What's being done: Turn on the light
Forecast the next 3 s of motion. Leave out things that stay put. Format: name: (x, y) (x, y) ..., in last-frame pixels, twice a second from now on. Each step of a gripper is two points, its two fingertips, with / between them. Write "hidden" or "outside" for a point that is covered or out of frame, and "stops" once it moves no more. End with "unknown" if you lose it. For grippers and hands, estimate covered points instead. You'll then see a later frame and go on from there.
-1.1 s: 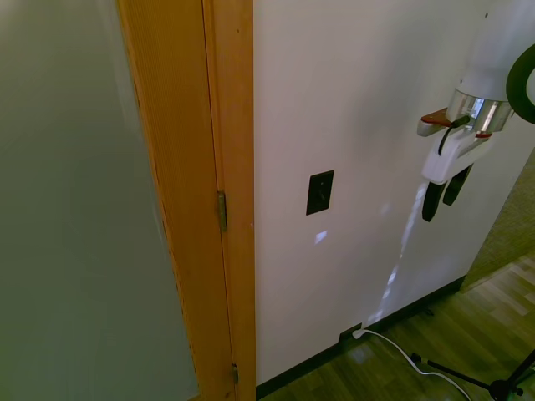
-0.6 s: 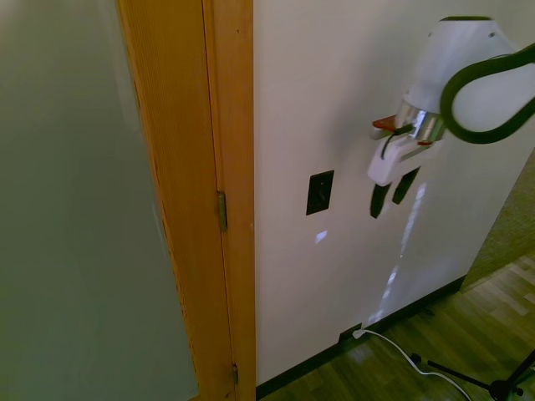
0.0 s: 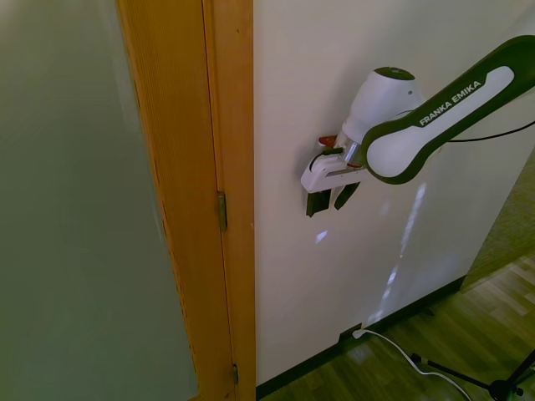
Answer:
robot gripper: (309, 216)/(337, 209) (312, 210)/(335, 204) (315, 208)/(328, 205) (320, 205)/(324, 202) (322, 198)/(326, 196) stops

